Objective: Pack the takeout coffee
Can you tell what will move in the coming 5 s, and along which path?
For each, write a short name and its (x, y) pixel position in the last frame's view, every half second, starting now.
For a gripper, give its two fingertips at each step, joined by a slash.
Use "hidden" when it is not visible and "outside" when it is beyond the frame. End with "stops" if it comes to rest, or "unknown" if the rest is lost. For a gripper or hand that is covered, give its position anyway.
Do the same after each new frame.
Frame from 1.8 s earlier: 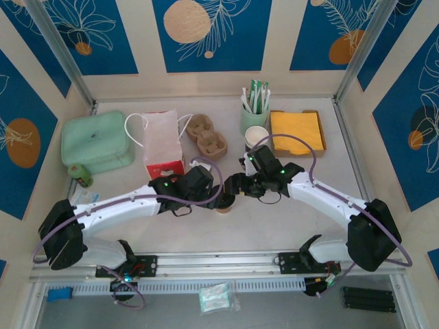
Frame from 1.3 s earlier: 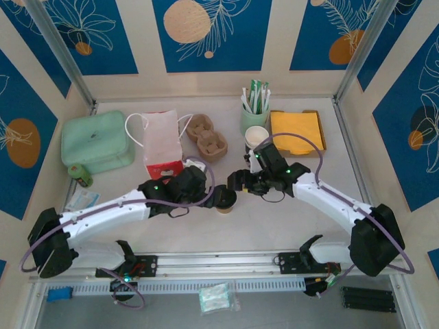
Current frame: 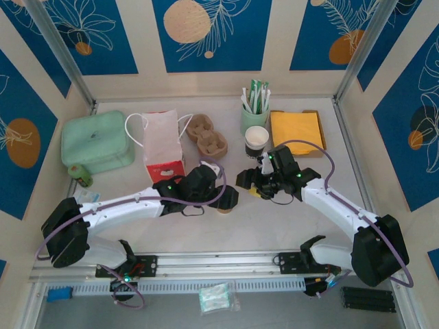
robot's left gripper: (213, 192)/(235, 197) (204, 192)/(227, 196) (197, 189)/(221, 195) (194, 189)/(218, 194) (193, 191)/(217, 195) (196, 193)/(219, 196) (193, 192)/(217, 196) (194, 185)/(219, 190) (194, 181)/(218, 186) (192, 188)/(215, 193) (190, 190)/(214, 193)
robot's right gripper: (237, 184)/(250, 190) (238, 187)/(250, 192) (239, 194)/(248, 197) (236, 193)/(240, 194) (235, 193)/(240, 194) (234, 192)/(240, 193) (233, 187)/(241, 188) (238, 193)/(247, 195) (235, 198)/(245, 201) (238, 192)/(248, 195) (236, 186)/(248, 189)

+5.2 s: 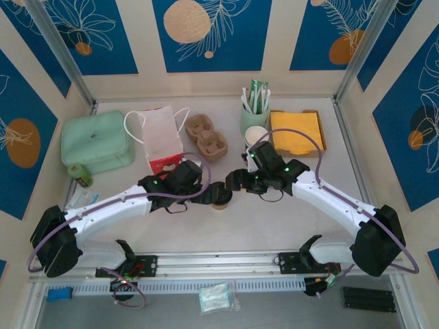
brown coffee cup with black lid: (219, 195) (219, 195) (219, 195) (219, 195) (219, 195) (219, 195) (219, 195) (220, 194) (240, 171) (303, 162) (302, 175)
robot's left gripper: (188, 188)/(212, 192) (186, 188)/(210, 191) (187, 190)/(210, 192) (188, 184)/(211, 187) (178, 177)/(202, 182) (165, 178)/(189, 182) (164, 179)/(189, 183) (165, 179)/(189, 183) (166, 179)/(190, 183) (171, 181)/(195, 185) (171, 176)/(195, 181)
robot's right gripper: (229, 185)/(243, 187) (224, 193)/(239, 193) (223, 193)/(238, 193) (222, 184)/(240, 182) (210, 188)/(230, 179) (211, 195)/(231, 183) (212, 195)/(229, 185) (216, 193)/(230, 185) (238, 169)/(254, 165) (300, 157)/(316, 162) (300, 169)/(316, 176)

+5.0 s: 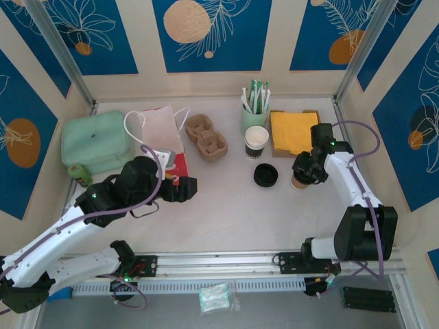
red paper bag: (165, 151) (165, 151) (165, 151) (165, 151) (165, 151) (166, 151) (167, 155) (169, 162) (171, 166) stops
robot's left gripper: (171, 176)/(195, 181) (171, 170)/(195, 175) (170, 166)/(195, 172) (164, 127)/(193, 137) (166, 133)/(192, 146) (174, 148)/(197, 161) (183, 161)/(205, 172) (190, 167)/(211, 175) (161, 145)/(187, 155) (161, 147)/(187, 153) (166, 145)/(191, 151)
robot's right gripper: (300, 169)/(316, 175) (294, 168)/(316, 177) (295, 157)/(318, 167) (246, 161)/(267, 163) (235, 179)/(257, 180) (244, 174)/(265, 178) (245, 174)/(266, 178) (242, 174)/(262, 178) (234, 169)/(253, 174) (225, 159)/(235, 163) (217, 153)/(225, 157)

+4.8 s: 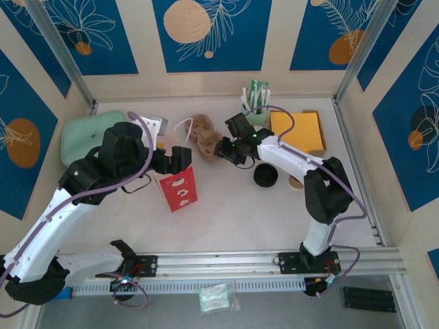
brown pulp cup carrier: (206, 137) (206, 137) (206, 137) (205, 136) (205, 135) (204, 135) (204, 137) (202, 134) (200, 131) (209, 152) (219, 177)
robot's left gripper: (164, 146)/(190, 151) (167, 145)/(192, 151) (168, 145)/(193, 151) (168, 145)/(193, 152) (169, 145)/(194, 152) (171, 144)/(195, 151) stops
robot's right gripper: (218, 154)/(227, 158) (217, 153)/(224, 156) (218, 152)/(225, 155) (219, 150)/(222, 152) (221, 147)/(221, 147) (221, 135)/(221, 135) (223, 139)/(223, 140) (220, 151)/(220, 151) (218, 131)/(218, 131) (226, 130)/(226, 130) (240, 179)/(240, 180)

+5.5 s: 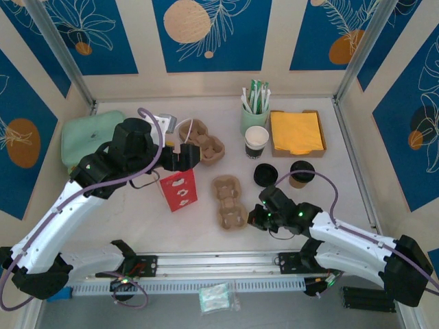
brown pulp cup carrier: (229, 202) (229, 202) (229, 202) (229, 202) (229, 202) (229, 202) (230, 201) (236, 192) (253, 184) (263, 182) (265, 181)
robot's left gripper: (175, 145)/(199, 150) (174, 148)/(198, 153) (167, 149)/(191, 155) (161, 151)/(185, 156) (160, 151)/(184, 157) (160, 151)/(184, 157) (160, 151)/(184, 157) (165, 143)/(190, 150) (166, 146)/(193, 156) (178, 159)/(203, 172) (190, 169)/(214, 182)
robot's right gripper: (250, 220)/(250, 220) (236, 204)/(244, 206) (225, 201)/(238, 201) (226, 201)/(238, 199) (224, 203)/(237, 200) (225, 203)/(236, 201) (227, 202)/(234, 201) (230, 191)/(238, 190) (255, 182)/(261, 183) (261, 182)/(268, 183) (264, 180)/(270, 181)

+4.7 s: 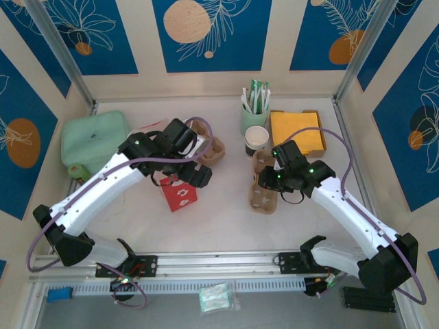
red paper bag: (171, 166) (174, 170) (189, 175) stops
brown pulp cup carrier: (264, 182) (265, 180) (268, 175) (268, 152) (253, 124) (212, 121) (190, 132) (193, 130) (200, 132) (202, 135) (203, 140)
robot's left gripper: (181, 164)/(205, 177) (198, 172)/(221, 185) (221, 176)/(242, 191) (214, 158)/(237, 173) (150, 145)/(179, 153) (141, 150)/(169, 151) (136, 147)/(163, 145) (137, 121)/(166, 126) (150, 126)/(175, 136) (154, 131)/(178, 141) (146, 126)/(172, 135)
robot's right gripper: (263, 181)/(269, 182) (264, 178)/(270, 180) (267, 175)/(272, 176) (267, 156)/(273, 157) (259, 123)/(265, 124) (204, 119)/(210, 117) (190, 133)/(195, 131) (193, 132)/(198, 130) (202, 134)/(207, 132) (200, 135)/(205, 134) (202, 142)/(206, 140)

